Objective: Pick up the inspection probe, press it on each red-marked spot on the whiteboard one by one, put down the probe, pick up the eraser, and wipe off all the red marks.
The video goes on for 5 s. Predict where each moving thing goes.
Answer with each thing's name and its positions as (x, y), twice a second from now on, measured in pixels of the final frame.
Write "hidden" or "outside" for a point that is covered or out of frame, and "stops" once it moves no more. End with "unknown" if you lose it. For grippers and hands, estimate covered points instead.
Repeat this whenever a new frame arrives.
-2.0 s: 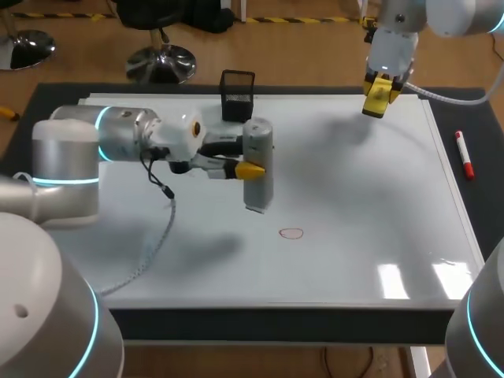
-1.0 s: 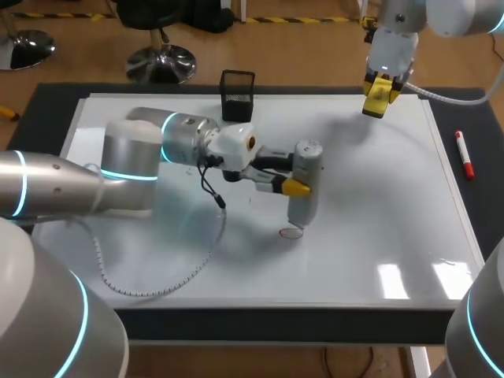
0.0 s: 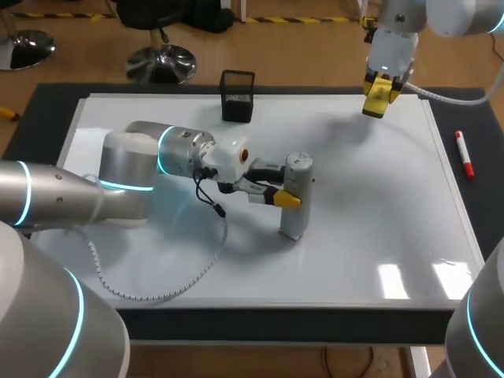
grey inspection probe: (296, 196) (297, 198) (296, 199) (295, 198) (292, 187) (273, 156) (241, 125) (220, 112) (209, 111) stops
yellow whiteboard eraser: (378, 97) (378, 97) (378, 97) (378, 97) (378, 97) (378, 97) (378, 97) (378, 97) (378, 97) (376, 97) (360, 112)
robot's left gripper: (303, 187) (302, 190) (302, 192) (300, 192) (303, 179) (277, 146) (244, 112) (220, 100) (210, 101) stops
robot's right gripper: (381, 96) (381, 96) (381, 96) (381, 96) (381, 96) (381, 96) (381, 96) (381, 96) (381, 96) (381, 96) (362, 106)

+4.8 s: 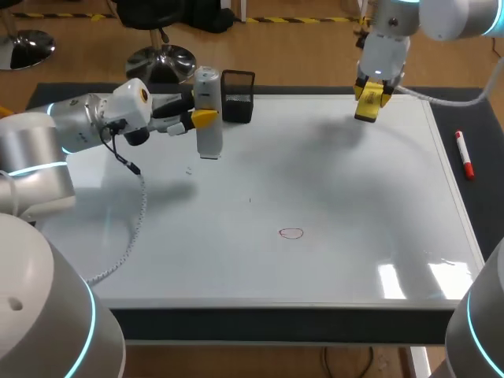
yellow whiteboard eraser: (369, 101) (340, 134) (306, 169) (294, 187) (284, 210) (278, 221) (278, 225) (277, 228) (287, 228) (302, 228) (302, 226)
robot's right gripper: (373, 99) (342, 131) (306, 165) (293, 182) (284, 206) (276, 218) (276, 223) (277, 222) (287, 223) (302, 223) (313, 223)

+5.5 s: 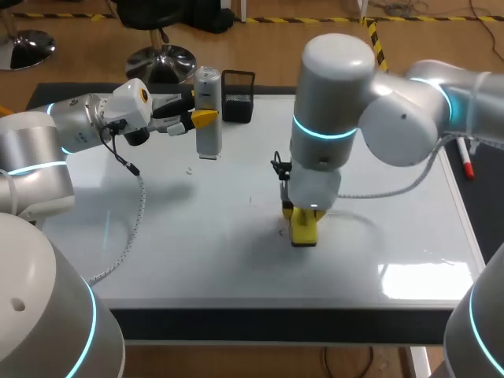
yellow whiteboard eraser: (303, 224) (285, 229) (269, 239) (271, 239) (291, 240) (309, 241) (314, 237) (328, 204) (339, 168) (349, 132) (345, 108)
robot's right gripper: (304, 217) (285, 220) (268, 231) (270, 233) (287, 234) (310, 235) (313, 232) (328, 200) (346, 156) (349, 122) (347, 101)

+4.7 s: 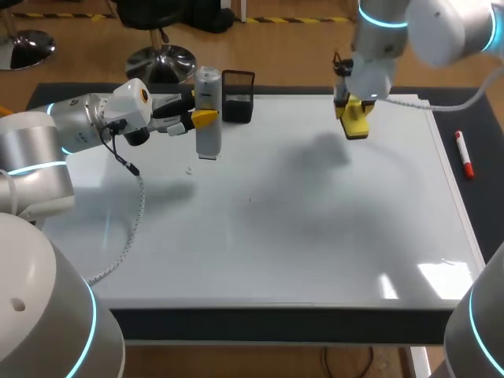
yellow whiteboard eraser: (353, 118) (340, 101) (320, 102) (313, 103) (309, 108) (306, 111) stops
robot's right gripper: (352, 114) (340, 97) (320, 99) (312, 101) (309, 106) (306, 110) (306, 110) (312, 99) (334, 79) (359, 62) (377, 61)

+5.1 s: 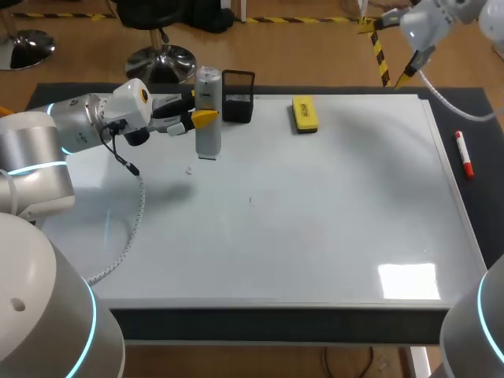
grey inspection probe: (208, 113) (208, 113) (211, 91) (214, 70) (225, 51) (235, 40) (237, 44) (238, 47) (237, 50) (236, 52) (235, 56)
robot's left gripper: (210, 102) (210, 102) (207, 92) (215, 60) (226, 36) (236, 29) (240, 30) (239, 37) (238, 38) (236, 41) (235, 45)

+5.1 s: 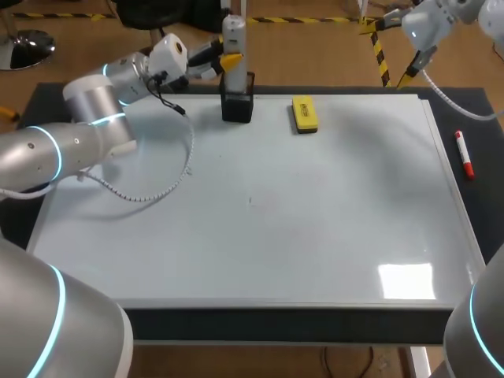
grey inspection probe: (235, 57) (236, 63) (237, 69) (237, 70) (238, 66) (238, 62) (236, 61) (233, 62) (233, 59) (239, 56) (242, 57)
robot's left gripper: (235, 46) (236, 53) (237, 60) (237, 58) (237, 55) (238, 50) (238, 49) (237, 54) (234, 44) (240, 44) (243, 49)

